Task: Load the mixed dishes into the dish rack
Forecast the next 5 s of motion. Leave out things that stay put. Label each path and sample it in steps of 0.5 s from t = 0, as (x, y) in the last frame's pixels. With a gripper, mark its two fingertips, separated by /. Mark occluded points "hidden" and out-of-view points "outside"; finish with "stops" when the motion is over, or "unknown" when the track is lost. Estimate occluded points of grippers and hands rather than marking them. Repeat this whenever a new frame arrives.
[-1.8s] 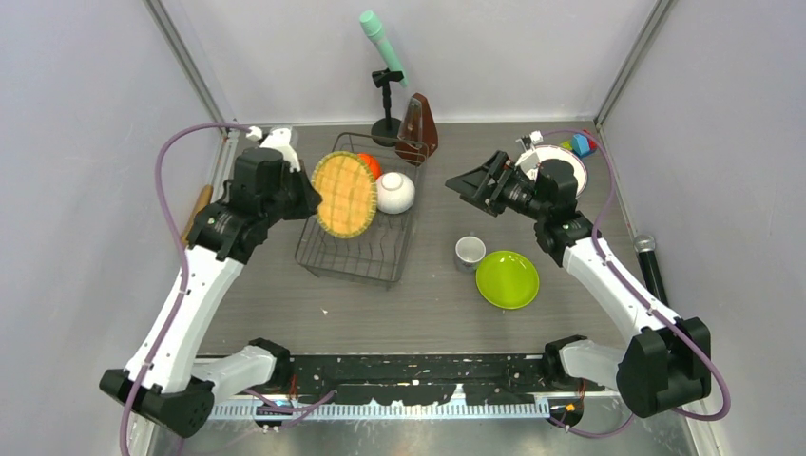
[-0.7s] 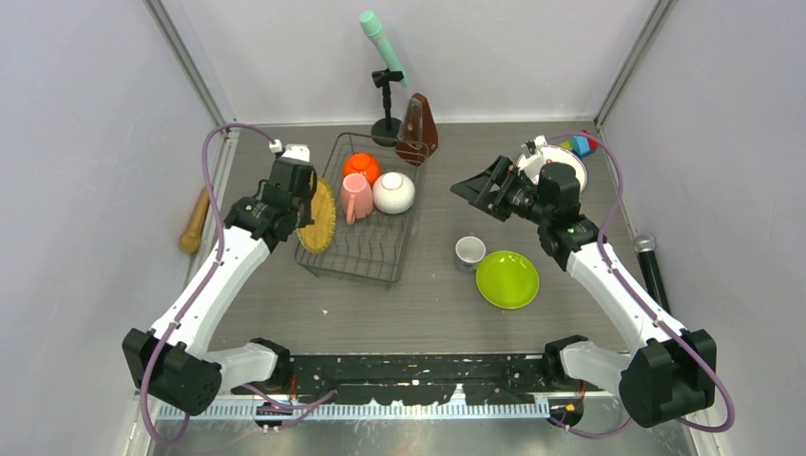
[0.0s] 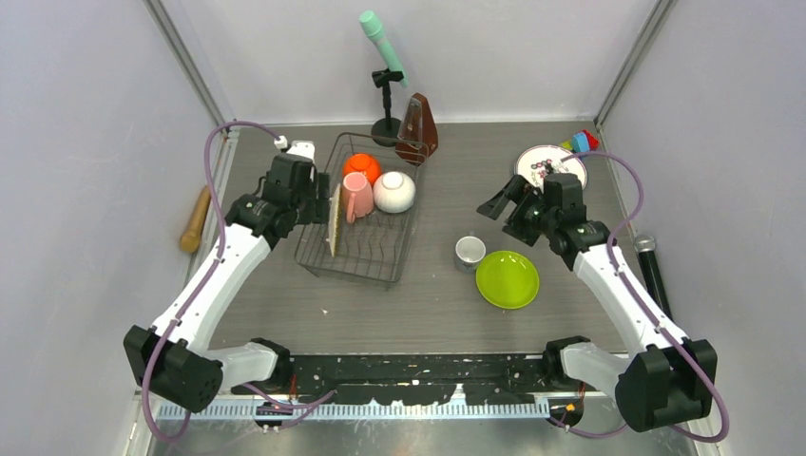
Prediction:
white plate with red characters: (550, 173) (550, 173) (550, 173) (550, 173) (550, 173) (549, 173) (548, 179) (532, 186) (534, 182) (543, 177) (548, 175)
robot's left gripper: (291, 208)/(322, 209) (307, 202)/(343, 206) (313, 217)/(347, 220) (333, 219)/(363, 219) stops
robot's right gripper: (481, 209)/(504, 227) (533, 208)/(549, 237) (557, 195)/(568, 224) (562, 193)/(571, 218) (561, 198)/(564, 206) (567, 198)/(567, 199) (567, 195)/(567, 196) (552, 210)/(552, 211) (553, 207)/(553, 208) (553, 194)/(556, 215) (551, 193)/(552, 210)

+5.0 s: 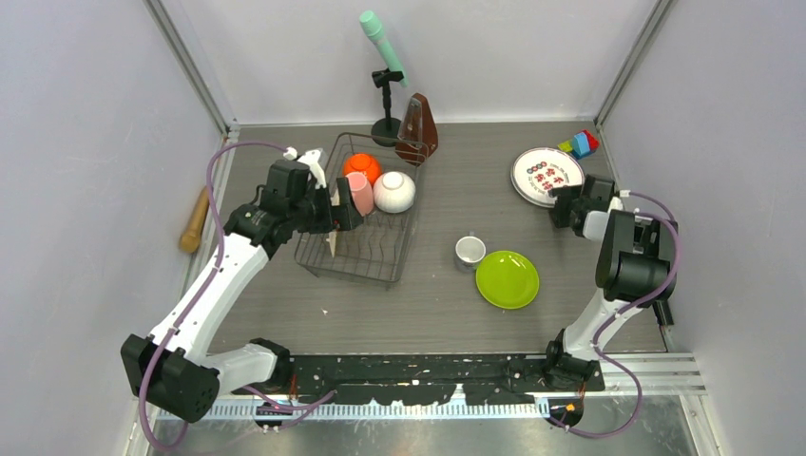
white plate with red characters: (548, 175) (547, 181) (545, 183) (543, 184) (542, 188) (538, 191) (535, 195) (530, 209) (513, 218) stops
white plate with teal rim: (548, 178) (546, 182) (544, 185) (542, 186) (541, 190) stops
robot's left gripper: (329, 221)/(361, 218) (328, 219)/(361, 216) (329, 219)/(361, 216) (329, 219)/(361, 216) (326, 220)/(359, 218) (326, 221)/(359, 219) (331, 222)/(363, 219) (374, 221)/(401, 215) (395, 215)/(421, 207) stops
robot's right gripper: (551, 192)/(552, 210) (553, 206)/(553, 208) (554, 207)/(554, 209) (552, 207)/(552, 210) (546, 216)/(550, 230) (549, 221)/(549, 222) (549, 213)/(549, 213) (546, 235)/(546, 235) (535, 240)/(535, 241) (535, 246)/(538, 252) (529, 232)/(539, 254)

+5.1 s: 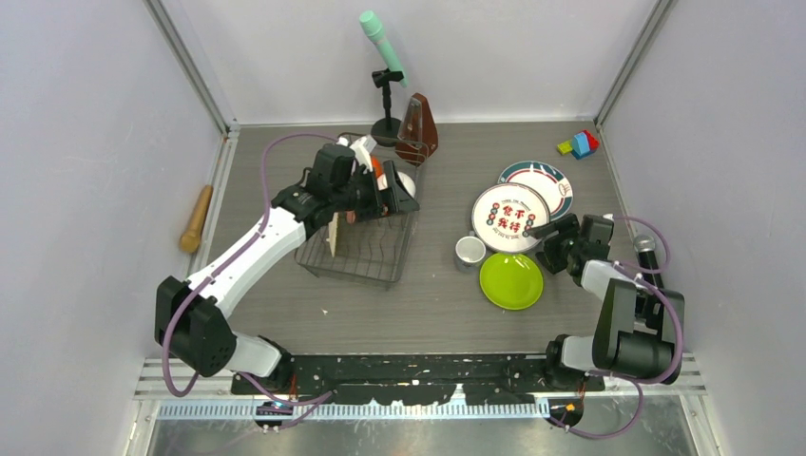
white plate with red characters: (510, 218) (523, 200) (504, 183) (451, 172) (410, 179) (360, 179) (363, 196) (356, 211) (355, 219) stops
robot's left gripper: (392, 213)/(419, 206) (390, 213)/(417, 207) (384, 208)/(412, 205) (380, 197)/(405, 195) (394, 185)/(395, 185) (334, 183)/(336, 183) (324, 191)/(326, 191) (329, 199)/(331, 199) (336, 214)/(343, 215) (329, 216)/(352, 221) (320, 207)/(352, 210)
robot's right gripper: (529, 230)/(538, 252) (533, 233)/(533, 235) (551, 191)/(552, 192) (483, 184)/(484, 185) (463, 188)/(465, 190) (475, 188)/(494, 202) (479, 188)/(499, 204) (480, 190)/(500, 205) (490, 203)/(515, 223) (536, 205)/(558, 233) (549, 205)/(561, 233)

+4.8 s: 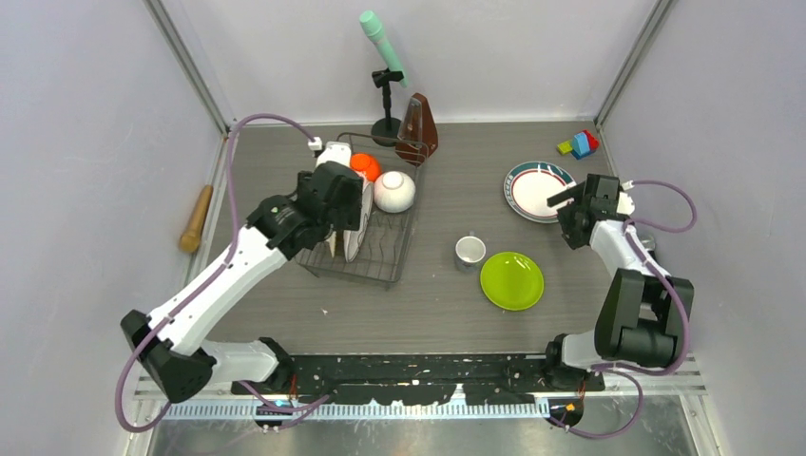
white plate with teal rim: (542, 191) (542, 191) (535, 184) (516, 156) (457, 155) (422, 178) (411, 190) (411, 196) (423, 194) (422, 192) (411, 192)
robot's left gripper: (320, 208)/(351, 211) (319, 208)/(350, 209) (323, 207)/(353, 207) (339, 203)/(367, 203) (360, 177)/(382, 175) (368, 172)/(383, 169) (371, 174)/(372, 174) (372, 173)/(373, 173) (404, 170)/(405, 171) (415, 179)/(417, 182) (387, 156)/(417, 186)
robot's right gripper: (549, 205)/(564, 233) (546, 206)/(552, 227) (546, 205)/(546, 205) (538, 181)/(538, 181) (476, 180)/(476, 180) (449, 195)/(450, 195) (442, 190)/(454, 200) (466, 144)/(481, 177) (447, 148)/(453, 189) (443, 169)/(443, 169) (432, 165)/(432, 166)

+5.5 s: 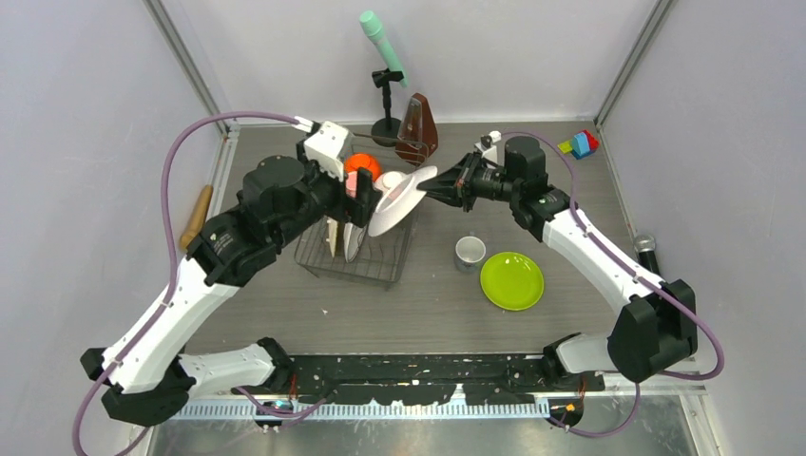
white plate with teal rim: (403, 200) (387, 213) (389, 223) (382, 224) (377, 224) (374, 224) (371, 215) (369, 214) stops
robot's left gripper: (345, 172)/(381, 190) (311, 179)/(346, 184) (301, 185)/(337, 187) (304, 192)/(338, 193) (306, 193)/(339, 194) (306, 193)/(339, 193) (305, 195)/(338, 194) (304, 196)/(338, 194) (304, 196)/(337, 194) (310, 200)/(342, 200) (351, 205)/(376, 208)
robot's right gripper: (419, 188)/(419, 189) (403, 203)/(403, 203) (401, 213)/(401, 214) (392, 213)/(393, 213) (379, 204)/(381, 205) (376, 206)/(377, 207) (373, 192)/(374, 193) (372, 190)/(372, 190) (348, 193)/(375, 207) (373, 169)/(398, 185) (461, 213)/(491, 224)

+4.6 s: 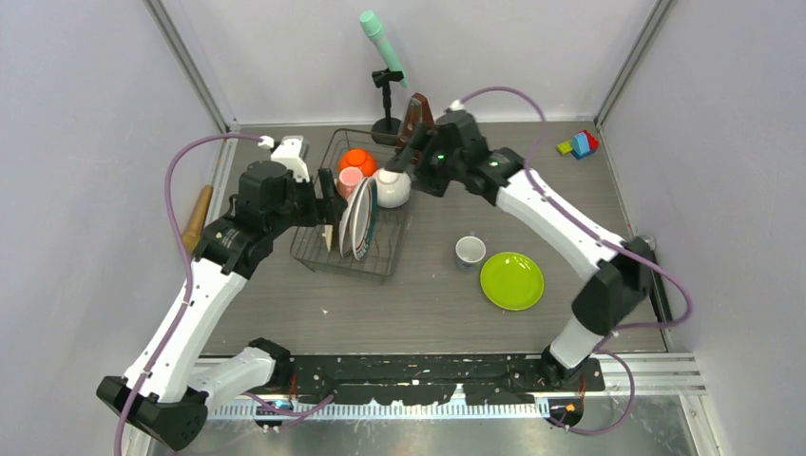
pale blue mug: (470, 253) (470, 253) (470, 253) (459, 253) (435, 192) (414, 157) (400, 159) (392, 161) (393, 170) (381, 198) (372, 232)
robot's left gripper: (315, 201)/(346, 202) (352, 206)/(377, 208) (353, 206)/(378, 207) (350, 207)/(378, 207) (369, 192)/(387, 181) (383, 170)/(386, 162) (387, 167)/(386, 158) (388, 168)/(387, 160) (385, 176)/(389, 171) (352, 210)/(370, 207) (353, 239)/(377, 242)
robot's right gripper: (387, 167)/(412, 183) (463, 222)/(494, 232) (474, 252)/(496, 256) (475, 255)/(475, 255) (464, 192)/(465, 192) (424, 162)/(424, 162) (413, 170)/(413, 170) (405, 171)/(405, 171) (405, 166)/(405, 176) (445, 172)/(460, 188) (455, 190)/(476, 206)

